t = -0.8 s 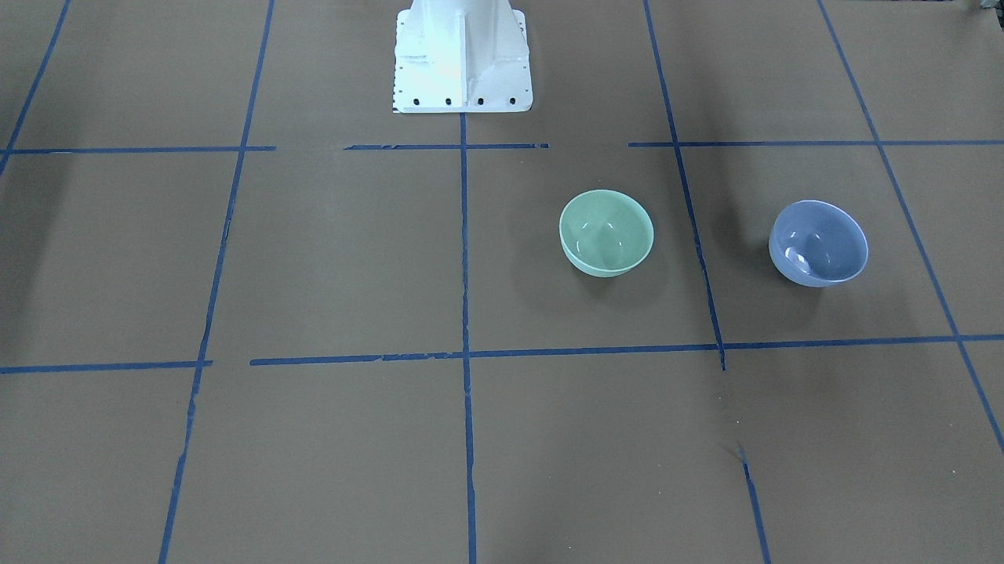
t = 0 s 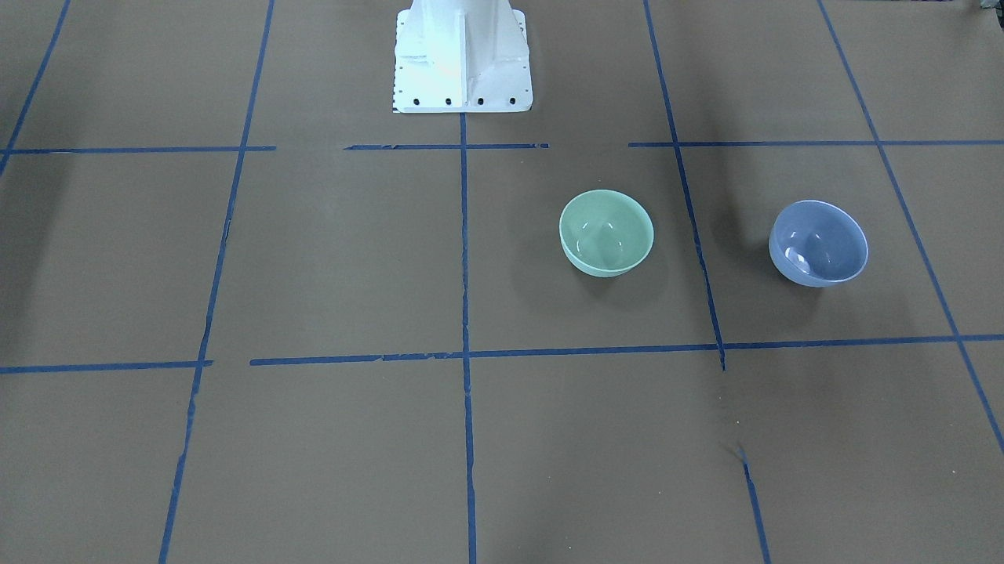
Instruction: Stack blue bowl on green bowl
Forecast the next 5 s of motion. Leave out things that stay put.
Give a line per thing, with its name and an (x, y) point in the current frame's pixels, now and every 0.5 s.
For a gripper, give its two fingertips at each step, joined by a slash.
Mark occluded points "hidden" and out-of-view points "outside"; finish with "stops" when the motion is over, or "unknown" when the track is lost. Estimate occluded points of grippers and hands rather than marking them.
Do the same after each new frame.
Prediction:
blue bowl: (817, 244) (817, 244) (817, 244) (817, 244) (817, 244) (789, 229) (758, 212) (697, 213) (623, 221) (608, 223) (608, 223)
robot's left gripper: outside outside/(980, 184) (936, 216)/(887, 214) (885, 232)/(842, 232) (858, 239)/(851, 239) (851, 231)/(849, 231) (821, 201)/(819, 201) (697, 193)/(695, 194) (647, 206)/(645, 207) (652, 208)/(650, 209) (654, 212)/(652, 213)

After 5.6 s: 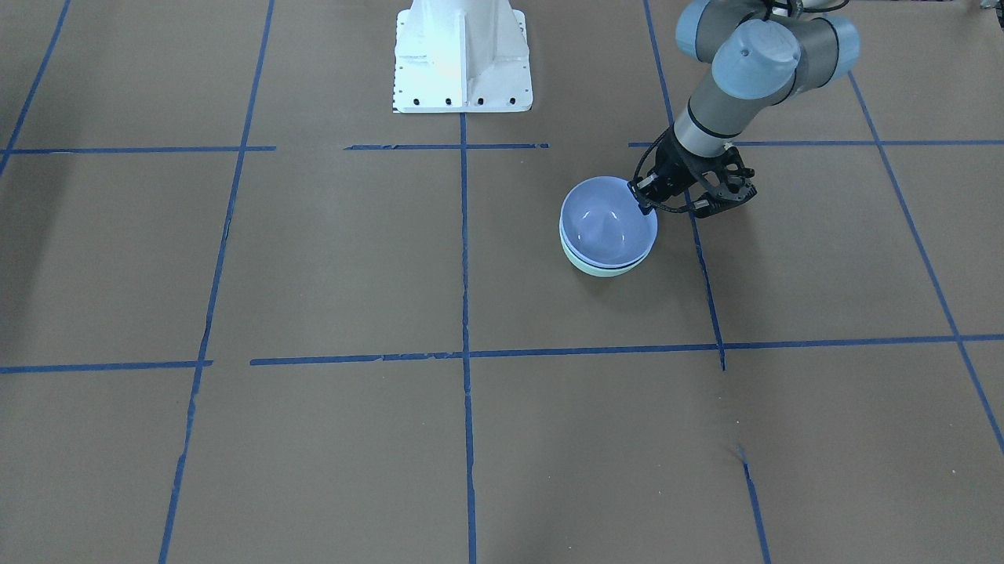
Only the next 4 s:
robot's left gripper: (647, 209)/(645, 209) (651, 205)/(637, 209) (691, 189)/(645, 201) (849, 208)/(792, 211) outside/(972, 182) outside stops

